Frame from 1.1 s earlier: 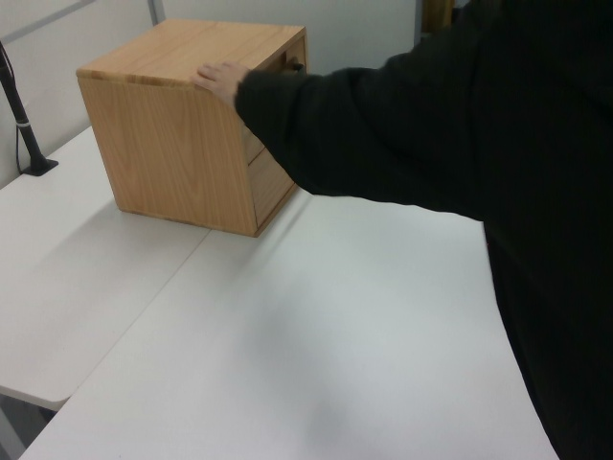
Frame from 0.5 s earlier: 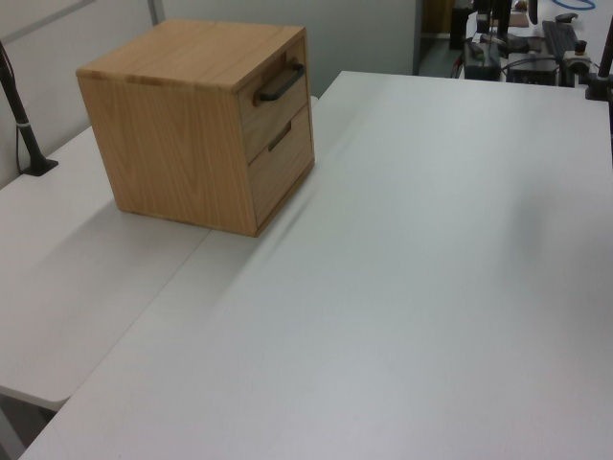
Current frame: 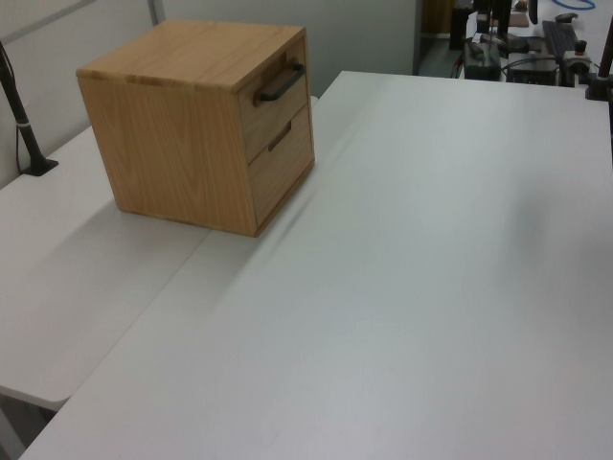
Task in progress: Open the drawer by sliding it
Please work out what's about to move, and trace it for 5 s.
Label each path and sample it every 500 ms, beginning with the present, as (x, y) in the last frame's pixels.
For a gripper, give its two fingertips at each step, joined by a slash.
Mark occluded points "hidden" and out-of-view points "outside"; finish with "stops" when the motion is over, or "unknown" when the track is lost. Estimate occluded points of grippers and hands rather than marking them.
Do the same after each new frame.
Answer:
wooden drawer with black handle: (217, 94) (217, 94) (217, 94) (217, 94) (217, 94) (217, 94) (219, 94) (223, 95) (247, 97) (296, 104) (332, 108)
gripper: (498, 20)/(483, 33) (489, 23)/(470, 32) (431, 53)/(397, 52) (360, 80)/(321, 57) (321, 85)/(293, 58) (308, 91)/(287, 69) (297, 95)/(285, 82) (296, 87)/(291, 81) (327, 89)/(321, 83) (388, 94)/(381, 90) (424, 98)/(416, 95)

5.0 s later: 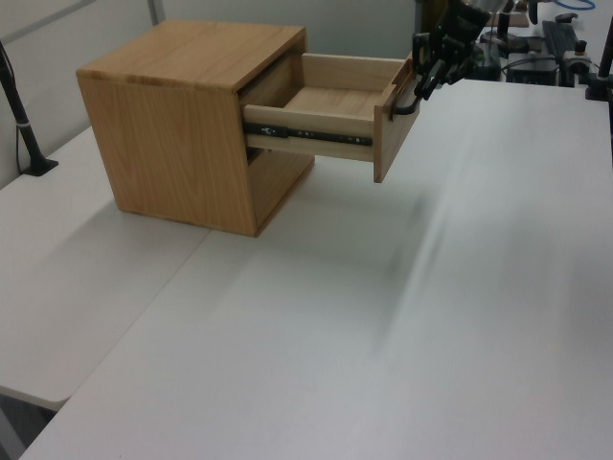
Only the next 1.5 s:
gripper: (423, 98)/(416, 95) (449, 88)/(414, 74) (496, 51)/(471, 61) (480, 62)/(468, 80)

